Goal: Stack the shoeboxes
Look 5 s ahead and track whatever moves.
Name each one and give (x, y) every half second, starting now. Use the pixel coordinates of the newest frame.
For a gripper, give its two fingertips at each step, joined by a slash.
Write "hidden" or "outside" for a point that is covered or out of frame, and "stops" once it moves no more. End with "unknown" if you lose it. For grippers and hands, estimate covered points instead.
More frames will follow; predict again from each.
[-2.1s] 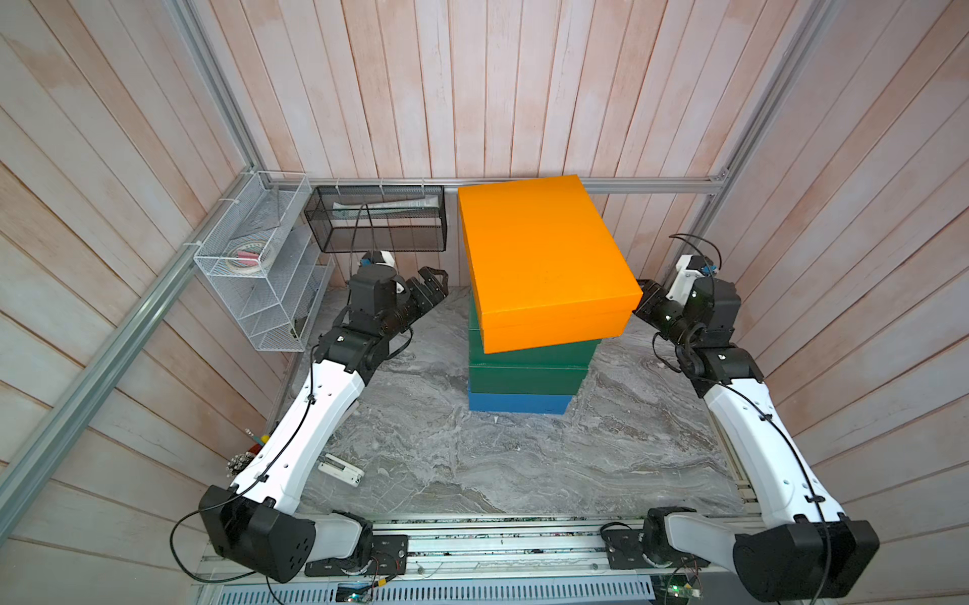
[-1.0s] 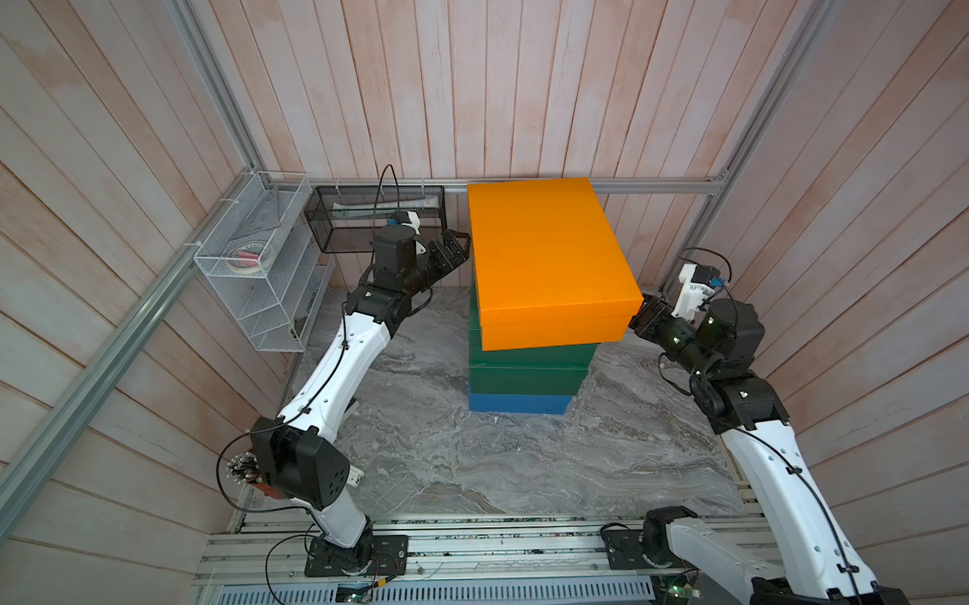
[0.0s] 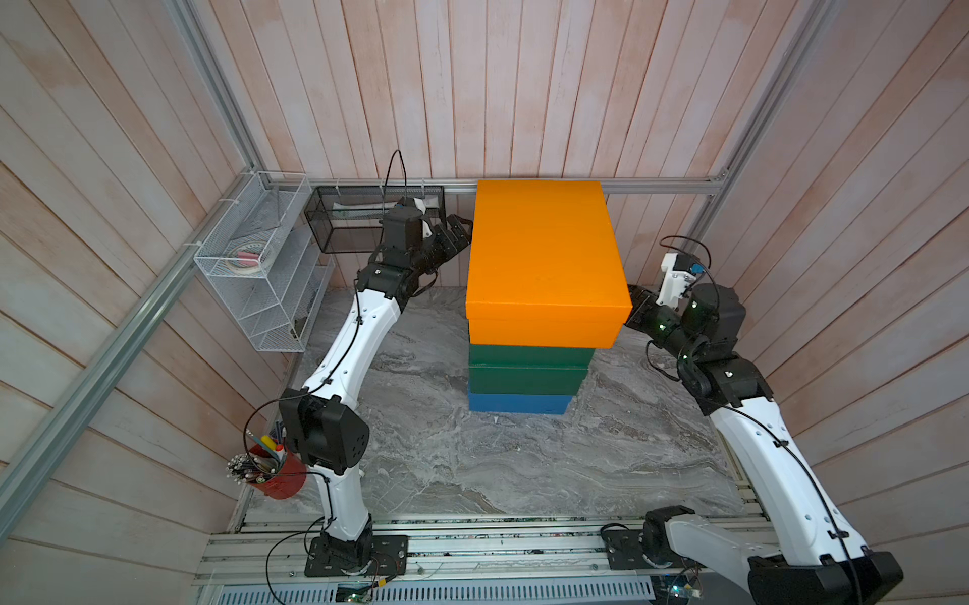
robot's left gripper: (445, 246)/(472, 224) (430, 279)/(456, 256) (447, 282)/(474, 261) (450, 266)/(477, 244) (448, 265)/(474, 243) (446, 265)/(473, 243) (445, 265)/(471, 243) (436, 282)/(463, 259) (449, 289)/(476, 266) (448, 288)/(475, 265) (442, 283)/(470, 260)
robot's right gripper: (609, 285)/(622, 291) (615, 272)/(631, 278) (612, 270)/(627, 275) (607, 263)/(622, 269) (603, 253)/(618, 259) (599, 249)/(613, 255) (604, 247)/(618, 253) (626, 252)/(640, 258) (607, 260)/(619, 266) (602, 246)/(614, 252) (597, 247)/(609, 252)

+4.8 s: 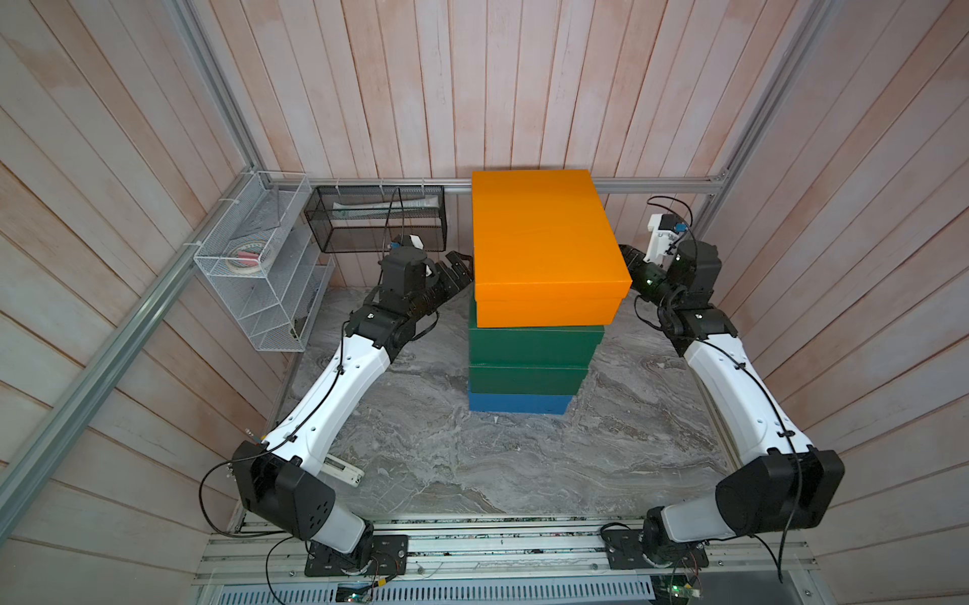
robot's left gripper: (444, 284)/(473, 261) (438, 283)/(466, 259) (438, 281)/(466, 257) (438, 277)/(465, 254) (437, 280)/(464, 257) (439, 281)/(466, 257) (441, 280)/(469, 257) (393, 278)/(423, 253) (353, 318)/(389, 296) (396, 372)/(424, 351) (423, 382)/(446, 360)
robot's right gripper: (598, 246)/(610, 252) (597, 245)/(609, 250) (598, 251)/(610, 257) (601, 251)/(614, 256) (600, 254)/(613, 259) (603, 253)/(617, 259) (612, 255)/(626, 262) (623, 264)/(639, 272) (628, 320)/(648, 328) (592, 375)/(603, 381) (585, 379)/(587, 380)

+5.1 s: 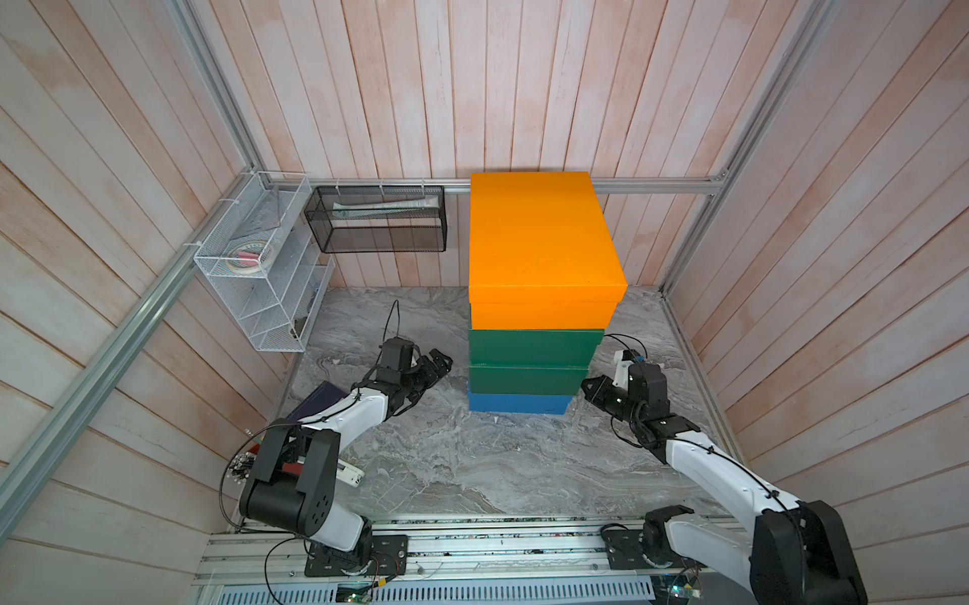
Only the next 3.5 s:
robot's left gripper: (428, 382)/(451, 361) (443, 379)/(466, 359) (444, 380)/(467, 359) (441, 378)/(466, 358) (370, 339)/(404, 322) (345, 370)/(384, 354) (347, 385)/(386, 375) (351, 370)/(389, 365)
robot's right gripper: (582, 381)/(583, 382) (576, 382)/(577, 383) (575, 382)/(576, 383) (583, 380)/(585, 381) (621, 352)/(656, 365) (623, 373)/(661, 381) (624, 382)/(662, 391) (631, 364)/(669, 374)

